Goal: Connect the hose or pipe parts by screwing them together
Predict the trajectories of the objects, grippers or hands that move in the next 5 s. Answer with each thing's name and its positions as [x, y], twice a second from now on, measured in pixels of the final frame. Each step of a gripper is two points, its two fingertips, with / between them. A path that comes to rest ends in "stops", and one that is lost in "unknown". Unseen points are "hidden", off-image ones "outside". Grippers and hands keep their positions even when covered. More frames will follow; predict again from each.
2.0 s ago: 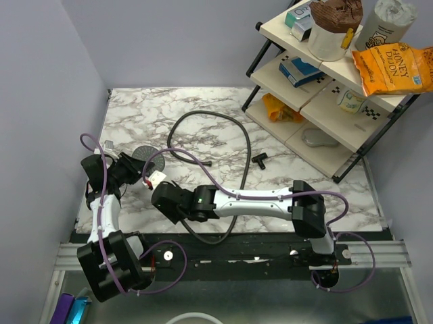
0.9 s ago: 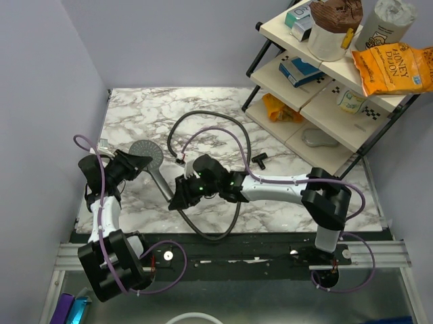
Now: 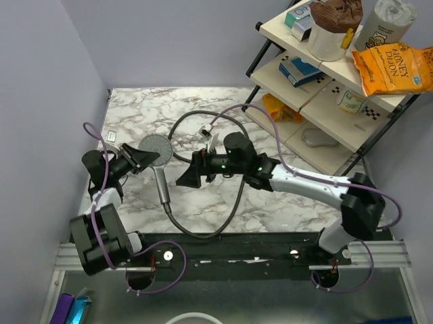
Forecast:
grey shower head: [157, 165] [160, 150] [159, 152] [157, 159] [157, 167] [161, 170] stops
robot's left gripper: [157, 154]/[158, 152] [161, 136]/[161, 136] [160, 137]/[162, 138] [156, 148]/[158, 148] [151, 157]/[157, 154] [141, 151]/[151, 147] [158, 143]/[169, 145] [209, 145]/[215, 156] [208, 151]/[210, 160] [207, 158]/[208, 169] [208, 161]/[209, 170]
robot's right gripper: [177, 182]/[188, 174] [199, 186]/[214, 175] [202, 185]/[218, 174] [209, 185]/[227, 176] [213, 185]/[232, 176] [219, 184]/[240, 177] [228, 174]/[250, 173] [259, 168]/[280, 175] [266, 176]/[287, 184] stops

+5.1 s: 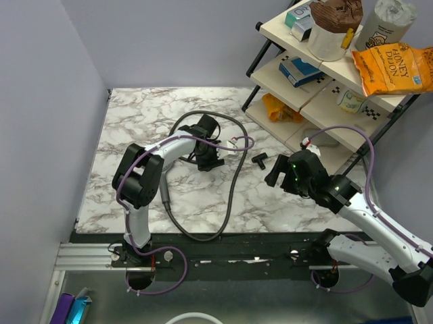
dark flexible hose: [209, 174] [209, 174] [209, 174] [209, 174] [210, 175] [210, 176] [211, 180] [212, 184] stops
robot's left gripper: [209, 161]/[210, 170] [211, 159]/[212, 168] [208, 156]/[210, 167] [209, 158]/[210, 167] [209, 161]/[210, 165] [214, 171]/[215, 173] [219, 185]/[219, 189] [225, 186]/[225, 188] [235, 224]/[232, 233] [243, 225]/[239, 235] [248, 225]/[244, 234]
robot's right gripper: [268, 177]/[289, 184] [268, 176]/[290, 183] [268, 176]/[289, 183] [267, 175]/[287, 182] [267, 175]/[287, 181] [267, 175]/[288, 182] [264, 171]/[285, 177] [258, 165]/[277, 170] [275, 165]/[297, 173] [291, 168]/[313, 178] [290, 169]/[312, 180]

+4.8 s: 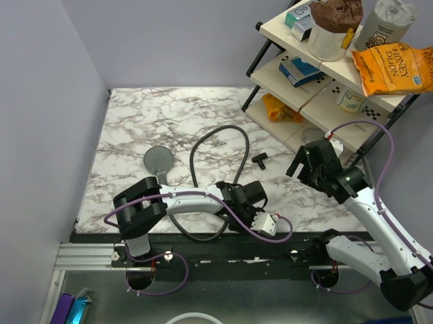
robot's left gripper: [248, 224]/[244, 234] [248, 225]/[245, 233] [248, 226]/[245, 232] [249, 226]/[247, 232] [250, 224]/[247, 232] [250, 224]/[246, 232] [247, 223]/[244, 231] [248, 223]/[245, 231] [250, 225]/[248, 228] [239, 210]/[238, 213] [213, 189]/[213, 194]
robot's right gripper: [290, 169]/[312, 180] [289, 169]/[311, 179] [288, 169]/[309, 179] [288, 169]/[309, 179] [288, 169]/[309, 179] [288, 170]/[308, 179] [287, 170]/[308, 180] [286, 170]/[307, 179] [286, 171]/[306, 181] [281, 171]/[303, 181] [259, 159]/[278, 171]

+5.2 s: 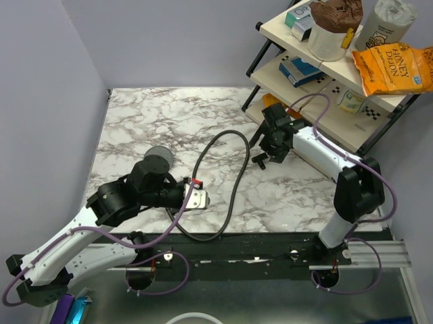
black T-shaped connector: [260, 160] [260, 160] [260, 161] [261, 167] [261, 176] [261, 183] stops
robot's left gripper: [207, 200]/[207, 206] [205, 207]/[205, 212] [208, 204]/[208, 209] [212, 197]/[212, 202] [214, 203]/[214, 208] [206, 215]/[205, 221] [201, 224]/[200, 230] stops
robot's right gripper: [253, 146]/[270, 158] [254, 149]/[268, 159] [258, 155]/[270, 163] [258, 163]/[265, 167] [254, 180]/[269, 184] [250, 186]/[272, 188] [252, 186]/[272, 188] [249, 178]/[266, 179] [250, 182]/[264, 183] [250, 182]/[264, 182] [246, 176]/[260, 176]

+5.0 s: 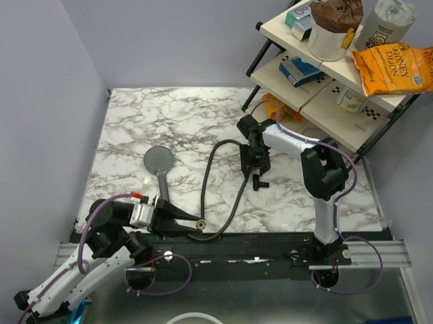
robot's right gripper: [246, 176]/[260, 176] [248, 178]/[262, 178] [252, 177]/[265, 177] [254, 181]/[265, 181] [256, 181]/[262, 181] [258, 187]/[264, 187] [245, 188]/[266, 188] [245, 184]/[266, 187] [251, 185]/[267, 187] [257, 186]/[265, 187] [257, 185]/[263, 186]

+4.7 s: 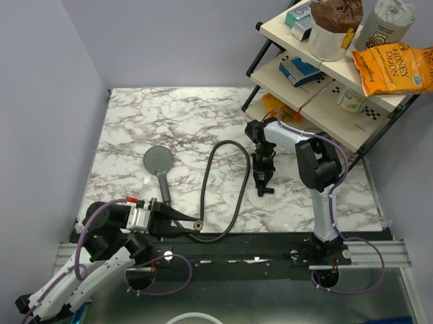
black T-shaped connector: [264, 189] [246, 170] [235, 152] [220, 163] [209, 178] [205, 188] [203, 194] [202, 196] [203, 195] [205, 193] [206, 190]
robot's left gripper: [201, 225]/[200, 231] [201, 226]/[200, 232] [205, 215]/[205, 221] [206, 207]/[205, 212] [206, 205]/[205, 210] [206, 207]/[205, 212] [205, 209]/[204, 214] [205, 208]/[205, 214] [207, 209]/[206, 214] [208, 204]/[207, 209] [208, 200]/[208, 205]
robot's right gripper: [258, 187]/[264, 187] [246, 175]/[252, 175] [233, 138]/[239, 134] [214, 168]/[215, 159] [205, 186]/[203, 177] [203, 194]/[200, 185] [202, 204]/[199, 195] [199, 203]/[197, 195] [200, 204]/[198, 195] [201, 200]/[200, 191] [201, 195]/[201, 187]

